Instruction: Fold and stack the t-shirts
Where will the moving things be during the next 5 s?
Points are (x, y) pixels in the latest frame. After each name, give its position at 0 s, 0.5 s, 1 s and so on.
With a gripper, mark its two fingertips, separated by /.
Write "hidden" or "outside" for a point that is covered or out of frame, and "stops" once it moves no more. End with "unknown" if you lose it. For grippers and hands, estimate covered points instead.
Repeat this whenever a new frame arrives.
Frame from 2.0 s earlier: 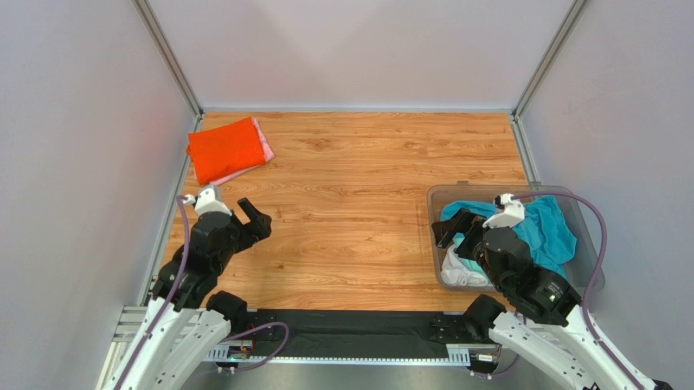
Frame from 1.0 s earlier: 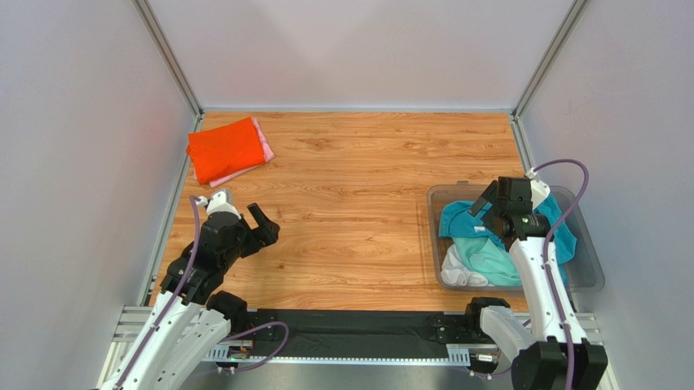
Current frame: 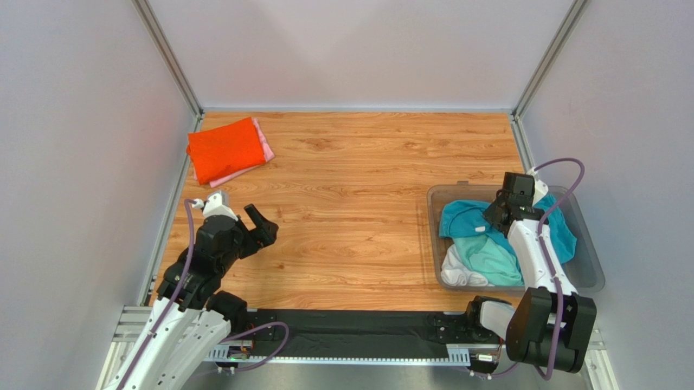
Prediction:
teal t-shirt: (517, 229) (515, 219) (518, 194) (479, 159) (424, 153) (367, 207) (344, 209) (359, 216) stops
robot's left gripper: (250, 237)/(276, 225) (249, 239)/(275, 226) (247, 239)/(273, 226) (249, 241)/(275, 228) (254, 243)/(280, 230) (256, 248)/(282, 234) (251, 253)/(276, 239) (258, 255)/(284, 240) (269, 235)/(296, 223) (303, 219)/(315, 215) (319, 213)/(319, 213)
robot's right gripper: (490, 217)/(493, 220) (506, 199)/(507, 200) (539, 142)/(540, 143) (520, 72)/(521, 72) (447, 87)/(448, 87) (335, 143)/(336, 143) (365, 166)/(366, 166) (386, 176)/(389, 176) (382, 178)/(414, 177) (381, 211)/(412, 208) (376, 218)/(404, 217)

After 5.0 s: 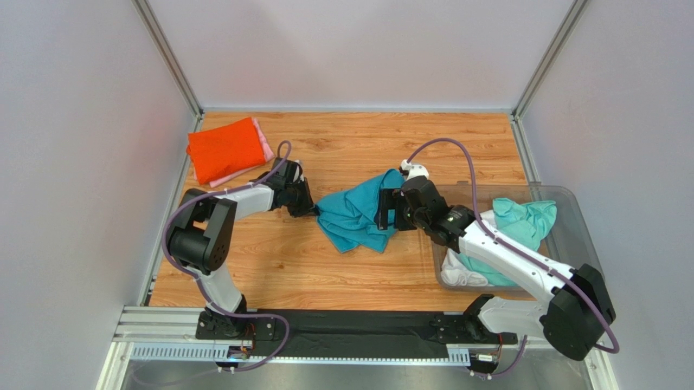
teal t-shirt: (361, 213) (354, 217) (351, 219) (339, 225) (333, 240) (328, 265) (341, 256) (338, 236) (338, 236) (338, 234) (335, 215)
robot's left gripper: (319, 213)/(319, 213) (311, 231)/(311, 231) (309, 232)/(309, 232) (290, 216)/(290, 216) (247, 214)/(247, 214) (211, 249)/(211, 249) (255, 203)/(256, 202) (248, 216)/(274, 201) (262, 263)/(285, 248) (267, 264)/(289, 247) (259, 242)/(281, 224)
robot's right gripper: (376, 218)/(404, 217) (375, 220)/(396, 220) (371, 212)/(372, 212) (389, 201)/(389, 201) (422, 215)/(422, 215) (454, 239)/(454, 239) (405, 180)/(405, 180) (374, 186)/(403, 186) (364, 252)/(390, 249) (362, 251)/(390, 254) (371, 233)/(399, 239)

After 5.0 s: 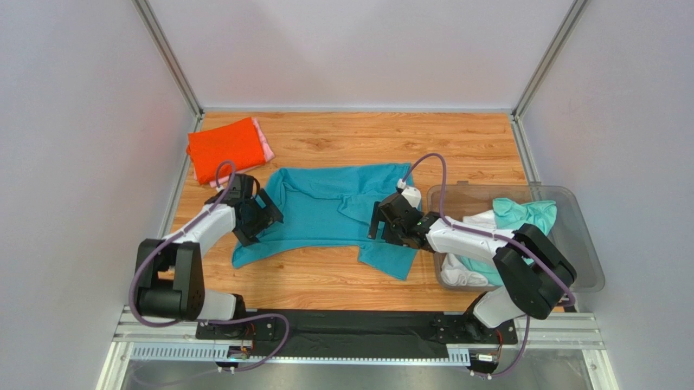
robot's left gripper: (259, 240)/(281, 222) (249, 244)/(272, 226) (238, 268)/(262, 249) (231, 271)/(246, 254) (237, 264)/(244, 255) (241, 254)/(241, 254) stops
robot's right gripper: (371, 233)/(400, 239) (375, 241)/(404, 244) (375, 246)/(404, 249) (374, 248)/(403, 250) (374, 248)/(403, 250) (373, 248)/(402, 250) (364, 259)/(394, 255) (382, 282)/(413, 277) (383, 281)/(410, 277) (391, 276)/(397, 276) (395, 275)/(395, 275)

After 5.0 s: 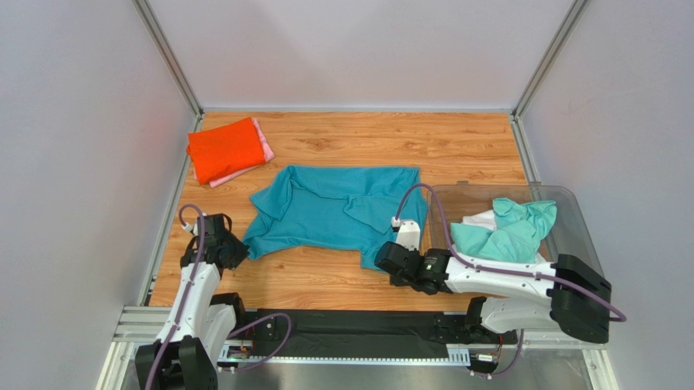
teal t-shirt: (340, 213) (332, 217) (334, 239) (326, 244) (334, 252) (319, 246) (324, 227) (323, 219) (324, 225) (324, 231) (324, 233)
robot's left gripper: (247, 253)/(247, 253) (236, 210)/(236, 210) (194, 179)/(194, 179) (151, 196)/(151, 196) (125, 202)/(125, 202) (190, 185)/(190, 185) (219, 174)/(219, 174) (226, 161)/(226, 161) (228, 184)/(228, 184) (229, 199)/(229, 199) (209, 223)/(229, 201)
robot's right gripper: (395, 273)/(395, 273) (394, 219)/(394, 219) (436, 179)/(436, 179) (465, 189)/(465, 189) (490, 167)/(490, 167) (422, 137)/(422, 137) (398, 140)/(398, 140) (388, 136)/(388, 136) (388, 155)/(388, 155) (393, 189)/(393, 189) (386, 212)/(405, 206)

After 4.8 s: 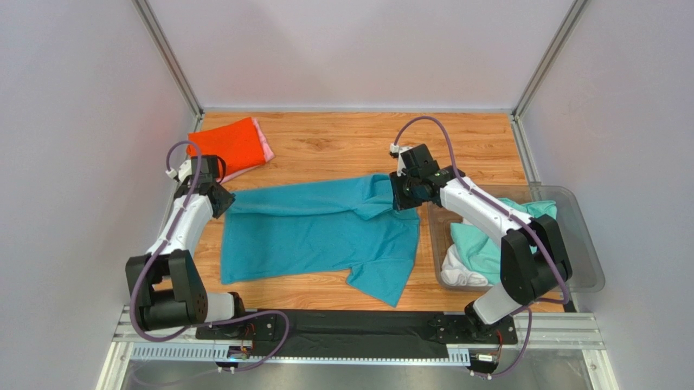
robot's left gripper: (221, 210)/(227, 204) (217, 217)/(238, 194) (235, 217)/(256, 197) (236, 222)/(256, 202) (234, 222)/(253, 202) (233, 222)/(252, 202) (232, 222)/(252, 202) (234, 221)/(254, 201) (234, 205)/(254, 186) (213, 218)/(236, 195) (230, 280)/(246, 252)
robot's right gripper: (394, 206)/(400, 205) (376, 202)/(404, 196) (375, 183)/(400, 184) (394, 189)/(396, 189) (406, 197)/(406, 197) (407, 201)/(410, 201) (380, 188)/(391, 189) (384, 192)/(394, 193) (389, 185)/(398, 186) (386, 176)/(412, 175) (402, 227)/(425, 225)

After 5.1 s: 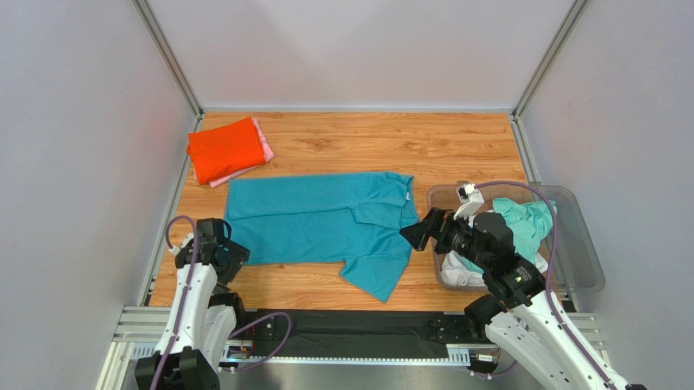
robot's left gripper: (229, 288)/(245, 261) (225, 279)/(237, 259) (225, 267)/(230, 259) (226, 258)/(226, 258) (229, 255)/(229, 255) (231, 253)/(231, 253) (231, 255)/(231, 255) (228, 258)/(228, 258) (225, 242)/(225, 242) (225, 228)/(225, 228) (228, 221)/(228, 221)
robot's right gripper: (401, 230)/(424, 229) (399, 234)/(423, 233) (399, 236)/(424, 235) (395, 241)/(421, 239) (368, 291)/(395, 276) (371, 298)/(387, 287) (378, 298)/(378, 298) (380, 293)/(380, 293) (391, 244)/(391, 244) (389, 218)/(389, 218) (382, 195)/(382, 195)

